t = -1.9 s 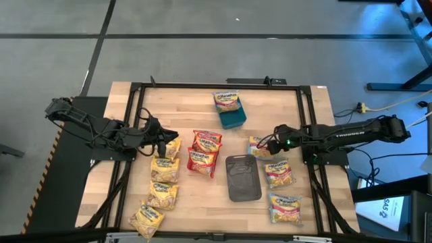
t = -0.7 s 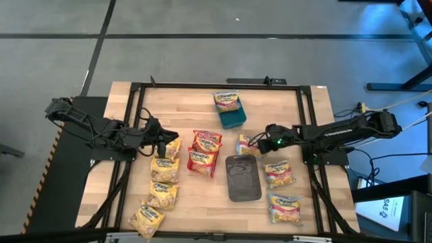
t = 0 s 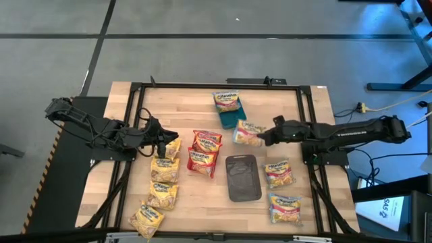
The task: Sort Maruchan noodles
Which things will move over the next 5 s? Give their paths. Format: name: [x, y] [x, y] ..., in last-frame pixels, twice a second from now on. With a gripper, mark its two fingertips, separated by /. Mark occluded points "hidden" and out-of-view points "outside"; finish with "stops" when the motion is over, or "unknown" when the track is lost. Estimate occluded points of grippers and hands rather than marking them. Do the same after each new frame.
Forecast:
blue-edged Maruchan noodle packet: [249, 134] [241, 108] [233, 102] [230, 104] [229, 105] [228, 106] [228, 106] [228, 107] [228, 108] stops
robot's right gripper: [257, 135]/[257, 135] [251, 110]/[251, 110] [242, 102]/[242, 102] [238, 104]/[238, 104] [237, 106]/[237, 106] [238, 106]/[238, 106] [237, 107]/[238, 106] [236, 106]/[240, 102] [239, 107]/[245, 101] [229, 121]/[233, 116] [228, 116]/[230, 114]

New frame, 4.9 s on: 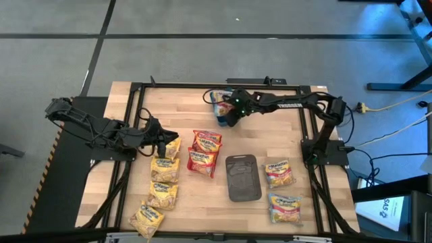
blue-edged Maruchan noodle packet: [225, 108] [227, 117] stops
blue-edged Maruchan noodle packet: [223, 101] [224, 106] [225, 109] stops
teal plastic container: [226, 110] [227, 117] stops
robot's left gripper: [178, 134]/[179, 136] [178, 134]/[179, 136] [178, 135]/[179, 136] [178, 135]/[179, 137] [178, 136]/[178, 137] [178, 136]/[178, 137] [187, 130]/[187, 132] [243, 142]/[244, 144] [268, 146]/[269, 148] [262, 152]/[263, 155] [260, 154]/[260, 156]
robot's right gripper: [229, 114]/[231, 111] [230, 128]/[232, 126] [229, 122]/[231, 120] [269, 135]/[271, 133] [285, 160]/[287, 158] [289, 169]/[291, 168] [276, 161]/[279, 158] [280, 119]/[283, 116] [284, 140]/[286, 136] [280, 160]/[282, 156] [282, 167]/[282, 162]

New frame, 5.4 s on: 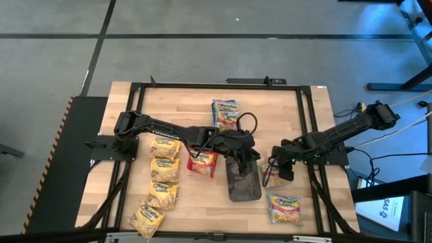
blue-edged Maruchan noodle packet: [275, 174] [274, 169] [271, 153] [269, 142] [266, 143] [264, 146] [264, 148] [264, 148] [264, 148] [266, 147] [268, 146]
robot's left gripper: [259, 155]/[260, 157] [255, 156]/[255, 158] [252, 149]/[253, 151] [253, 138]/[254, 140] [253, 137]/[254, 139] [253, 140]/[253, 143] [252, 138]/[253, 140] [252, 136]/[253, 138] [254, 137]/[254, 140] [253, 135]/[253, 137] [252, 134]/[252, 136]
robot's right gripper: [277, 168]/[278, 164] [280, 162]/[280, 162] [277, 143]/[277, 143] [276, 137]/[276, 137] [269, 141]/[269, 141] [269, 142]/[269, 142] [269, 145]/[269, 145] [269, 145]/[269, 145] [269, 144]/[269, 144] [269, 143]/[269, 143] [270, 140]/[270, 140]

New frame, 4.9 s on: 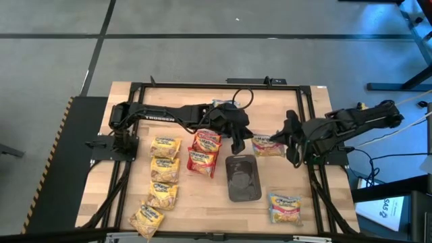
blue-edged Maruchan noodle packet: [268, 146] [266, 146] [260, 144] [252, 139] [244, 132] [237, 124] [233, 121] [231, 120] [227, 121] stops
robot's left gripper: [252, 134]/[252, 137] [252, 134]/[252, 136] [247, 134]/[247, 134] [245, 131]/[245, 131] [239, 127]/[239, 127] [233, 122]/[233, 122] [226, 117]/[226, 117] [217, 119]/[217, 119] [205, 120]/[205, 120] [204, 123]/[204, 123] [185, 113]/[185, 113]
robot's right gripper: [269, 140]/[269, 140] [267, 142]/[267, 142] [263, 138]/[263, 138] [253, 135]/[253, 135] [247, 128]/[247, 128] [240, 122]/[240, 122] [235, 121]/[235, 121] [234, 118]/[234, 118] [229, 121]/[229, 121] [228, 118]/[228, 118] [228, 116]/[231, 109]

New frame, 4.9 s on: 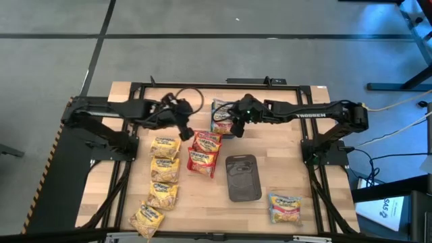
robot's left gripper: [191, 115]/[191, 115] [170, 117]/[170, 117] [164, 122]/[164, 122] [164, 122]/[164, 122] [164, 122]/[164, 122] [158, 130]/[158, 130] [169, 155]/[169, 155] [172, 153]/[172, 153] [177, 151]/[177, 151] [157, 149]/[157, 149] [150, 152]/[153, 154]
robot's right gripper: [228, 118]/[231, 112] [225, 127]/[228, 121] [222, 129]/[223, 128] [223, 130]/[223, 129] [219, 129]/[219, 129] [248, 131]/[248, 131] [282, 165]/[282, 165] [287, 193]/[287, 192] [284, 188]/[284, 187] [279, 182]/[279, 182] [278, 182]/[278, 181]

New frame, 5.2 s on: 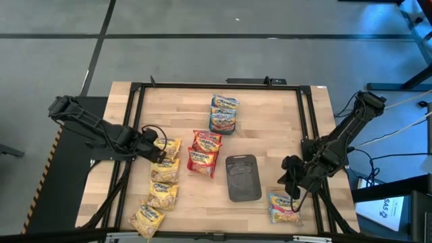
yellow Maruchan noodle packet: [165, 148] [166, 147] [167, 147] [167, 146] [172, 145] [176, 146] stops
robot's left gripper: [153, 152]/[157, 153] [163, 154]/[166, 156] [165, 157]/[168, 159] [169, 156]/[169, 156] [174, 145]/[174, 145] [188, 135]/[188, 135] [164, 131]/[165, 131] [160, 149]/[163, 151] [157, 147]/[160, 150] [166, 146]/[169, 148] [166, 143]/[169, 144]

